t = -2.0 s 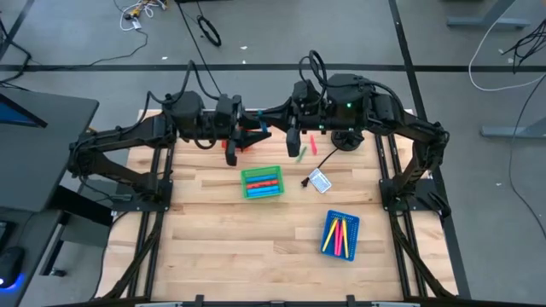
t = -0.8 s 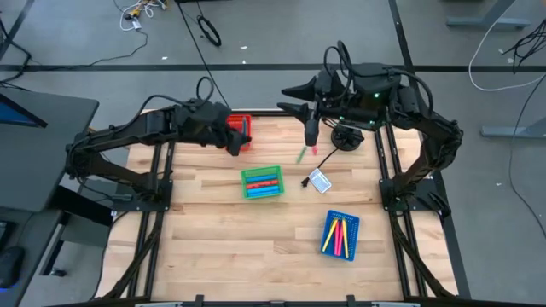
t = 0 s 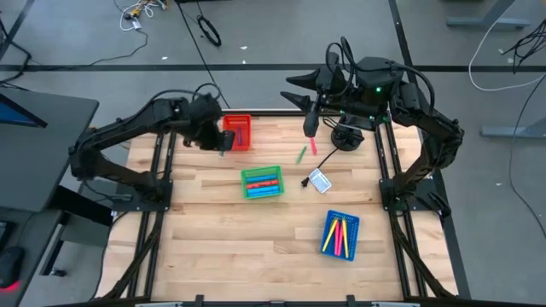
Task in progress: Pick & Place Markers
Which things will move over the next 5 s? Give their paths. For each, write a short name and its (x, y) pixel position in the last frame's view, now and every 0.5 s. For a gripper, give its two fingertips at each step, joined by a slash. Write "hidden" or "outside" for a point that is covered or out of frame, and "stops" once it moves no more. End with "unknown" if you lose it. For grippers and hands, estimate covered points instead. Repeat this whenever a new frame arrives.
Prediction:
blue marker: (222, 146) (224, 132) (224, 125) (227, 129) (233, 136) (234, 138) (234, 138) (234, 138) hidden hidden hidden
robot's left gripper: (225, 150)/(227, 150) (225, 136)/(227, 136) (225, 129)/(227, 128) (229, 132)/(231, 132) (236, 138)/(238, 138) (233, 140)/(241, 140) (232, 133)/(243, 134) (231, 115)/(241, 118) (242, 121)/(248, 131) (274, 119)/(275, 132) (277, 127)/(275, 143)

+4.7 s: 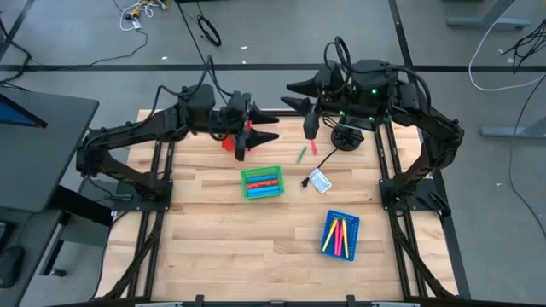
robot's left gripper: (279, 122)/(279, 137) (275, 132)/(272, 148) (273, 138)/(267, 153) (271, 138)/(265, 154) (271, 138)/(265, 153) (271, 141)/(264, 157) stops
robot's right gripper: (282, 98)/(287, 87) (280, 91)/(292, 77) (293, 63)/(312, 57) (291, 88)/(308, 87) (283, 116)/(299, 116) (283, 134)/(299, 135) (285, 155)/(300, 156) (288, 158)/(302, 160) (291, 151)/(305, 154) (295, 148)/(309, 153) (296, 146)/(309, 152)

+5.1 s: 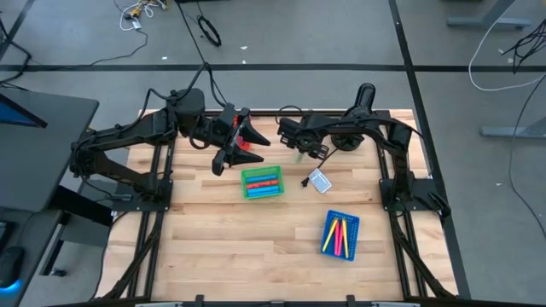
green marker: (301, 154) (301, 154) (302, 154) (304, 154) hidden (305, 138) (294, 144) (284, 131) (274, 118) (271, 117) (270, 120)
robot's left gripper: (270, 145)/(263, 160) (270, 146)/(263, 161) (270, 147)/(263, 162) (270, 145)/(263, 160) (269, 133)/(265, 147) (270, 126)/(267, 140) (270, 123)/(268, 137) (259, 112)/(257, 127) (259, 110)/(258, 124) (262, 107)/(262, 121) (271, 106)/(272, 120)
robot's right gripper: (296, 148)/(309, 154) (294, 153)/(307, 159) (297, 156)/(308, 161) (305, 159)/(307, 160) (308, 149)/(310, 149) (305, 141)/(306, 140) (297, 148)/(298, 147) (276, 141)/(276, 140) (271, 120)/(271, 119) stops

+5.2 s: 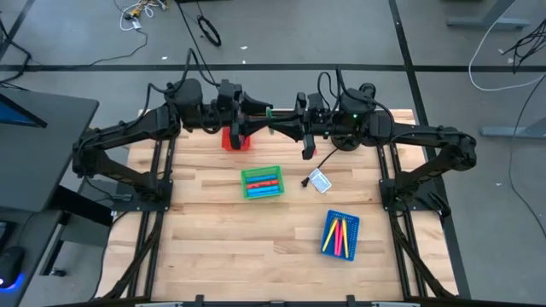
green marker: (270, 121) (269, 120) (269, 119) (243, 133) (218, 147) (214, 144) (223, 127) (230, 112) (230, 121) (232, 130) (236, 136)
robot's left gripper: (274, 108)/(274, 121) (276, 114)/(276, 116) (275, 112)/(275, 114) (251, 118)/(252, 119) (224, 140)/(226, 140) (218, 139)/(219, 139) (224, 126)/(226, 126) (233, 104)/(235, 104) (228, 111)/(230, 111) (236, 128)/(238, 128) (236, 134)/(241, 133)

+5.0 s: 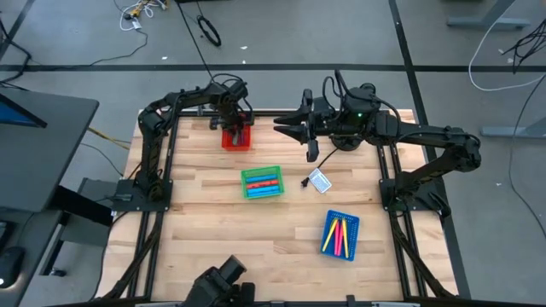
robot's left gripper: (236, 134)/(241, 133) (235, 136)/(246, 134) (236, 125)/(245, 127) (244, 129)/(248, 137) (265, 140)/(264, 153) (272, 130)/(271, 144) (258, 129)/(257, 142) (253, 131)/(251, 144) (247, 132)/(245, 145) (245, 142)/(243, 153) (245, 145)/(242, 156)
robot's right gripper: (274, 128)/(274, 122) (274, 129)/(274, 123) (274, 130)/(274, 121) (274, 134)/(274, 118) (274, 136)/(275, 121) (274, 136)/(275, 121) (276, 127)/(283, 116) (274, 119)/(286, 112) (288, 122)/(302, 120) (289, 131)/(301, 128) (297, 130)/(309, 128)

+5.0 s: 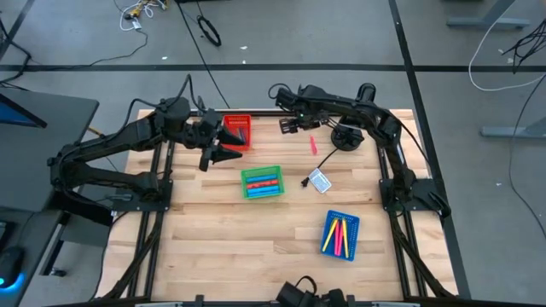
pink marker: (313, 145) (313, 145) (312, 145) (302, 136) (292, 128) (277, 126) (263, 137) (261, 136) (262, 129) stops
robot's left gripper: (245, 145)/(242, 156) (245, 144)/(243, 156) (245, 144)/(243, 155) (245, 140)/(244, 151) (245, 135)/(246, 146) (246, 128)/(247, 138) (247, 130)/(247, 140) (251, 128)/(251, 139) (264, 119)/(262, 133) (268, 119)/(267, 128) (267, 118)/(267, 120)
robot's right gripper: (297, 130)/(309, 128) (306, 149)/(317, 147) (307, 147)/(315, 146) (309, 146)/(311, 146) (298, 131)/(299, 131) (276, 126)/(277, 125) (263, 139)/(262, 138) (260, 139)/(260, 138) (262, 132)/(262, 131) stops

